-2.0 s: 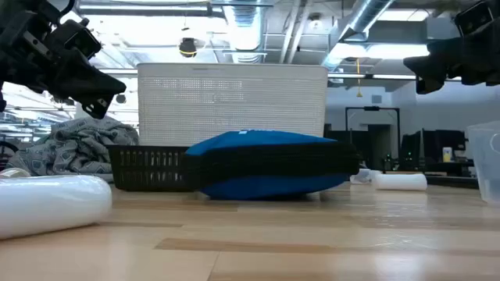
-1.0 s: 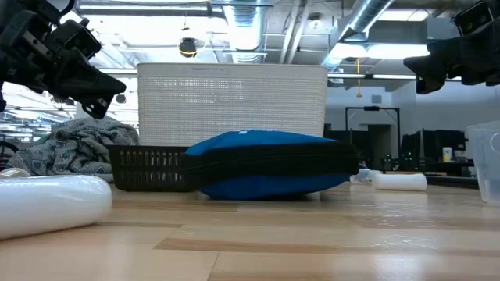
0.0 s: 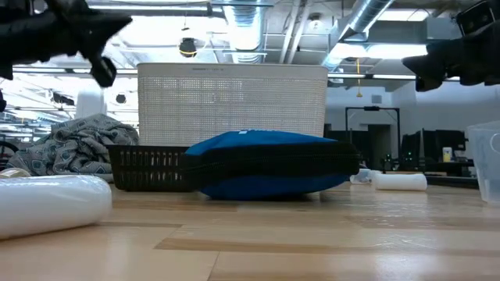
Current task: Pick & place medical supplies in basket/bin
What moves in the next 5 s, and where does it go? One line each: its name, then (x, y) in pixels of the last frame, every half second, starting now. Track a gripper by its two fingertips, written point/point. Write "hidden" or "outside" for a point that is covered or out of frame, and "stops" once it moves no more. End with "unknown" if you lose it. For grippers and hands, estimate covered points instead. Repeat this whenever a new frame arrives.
grey patterned cloth: (77, 150) (77, 150) (77, 150) (77, 150) (77, 150) (77, 150) (77, 150) (77, 150) (77, 154) (78, 151) (100, 108)
robot's left gripper: (132, 17)/(131, 17) outside outside outside outside (140, 48)/(155, 48) (114, 88)/(130, 91) (85, 99)/(103, 103) (78, 144)/(101, 141) (96, 131)/(96, 130) (102, 78)/(102, 78)
robot's right gripper: (421, 56)/(401, 63) (414, 25)/(398, 37) outside outside outside outside outside outside outside outside outside

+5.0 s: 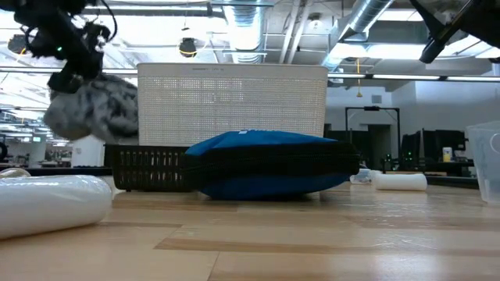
grey patterned cloth: (100, 108) (128, 55) (203, 30) (242, 53) hidden hidden hidden hidden hidden hidden hidden
robot's left gripper: (102, 78)/(102, 78) (133, 22)/(133, 22) outside (232, 35)/(232, 35) (228, 50)/(232, 40) outside outside outside (22, 135)/outside (34, 145)/outside (28, 164)/outside
robot's right gripper: outside outside/(408, 0) outside/(408, 0) outside outside outside outside stops

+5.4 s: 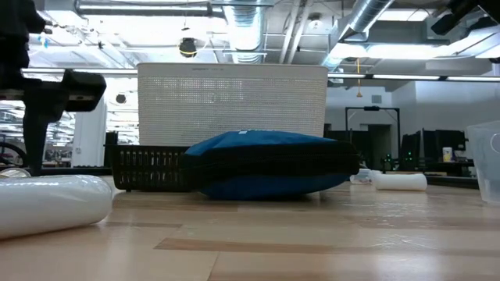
small tan tape roll: (13, 180) (14, 179) (88, 101) (162, 123) (165, 158) (167, 179) stops
robot's left gripper: (30, 175)/outside (32, 190)/outside (116, 95)/(97, 96) (192, 121)/(187, 125) (199, 133)/(194, 139) (141, 67)/(117, 58) outside outside outside outside outside

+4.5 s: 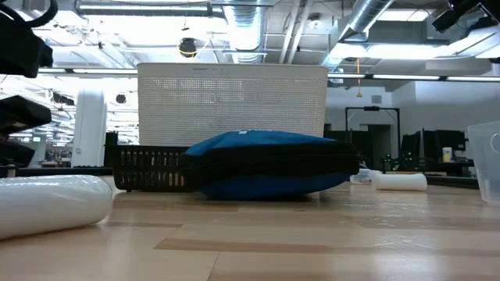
cream gauze roll: hidden hidden (161, 130) (160, 160) (159, 180) stops
robot's left gripper: outside outside (177, 101)/(174, 99) (192, 126)/(188, 126) (197, 42)/(189, 33) outside outside outside stops
robot's right gripper: outside outside outside outside outside (411, 29)/(411, 43) (393, 104)/(389, 105) (371, 127)/(366, 130) (379, 154)/(373, 156) (381, 173)/(373, 175) (377, 175)/(372, 175)

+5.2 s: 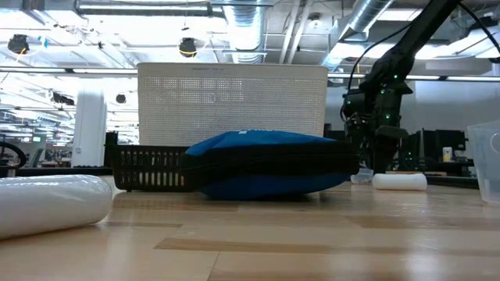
small clear plastic packet: (366, 176) (384, 157) (377, 36) hidden hidden hidden hidden hidden hidden (159, 62) (168, 101)
robot's left gripper: outside outside outside outside outside outside outside outside outside (172, 85)/(164, 84) (179, 120)/(175, 121)
robot's right gripper: (378, 175)/(376, 175) (396, 149)/(394, 153) (382, 32)/(379, 48) outside outside outside outside outside outside outside outside/(384, 10)

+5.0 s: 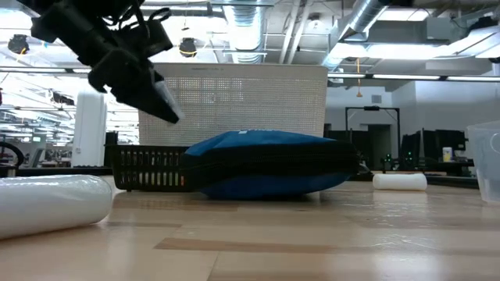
small clear plastic packet: (168, 101) (162, 162) stops
white bandage roll: (400, 182) (400, 182) (400, 182) (400, 182) (400, 182) (404, 181) (430, 116) hidden hidden hidden hidden
robot's left gripper: (179, 120)/(175, 121) (192, 97)/(186, 94) outside outside outside outside outside outside outside outside outside
robot's right gripper: outside/(384, 10) (417, 46)/(410, 65) (425, 129)/(412, 132) (403, 153)/(398, 155) (397, 169)/(398, 171) (412, 186)/(413, 187) (426, 126)/(427, 128) outside outside outside outside

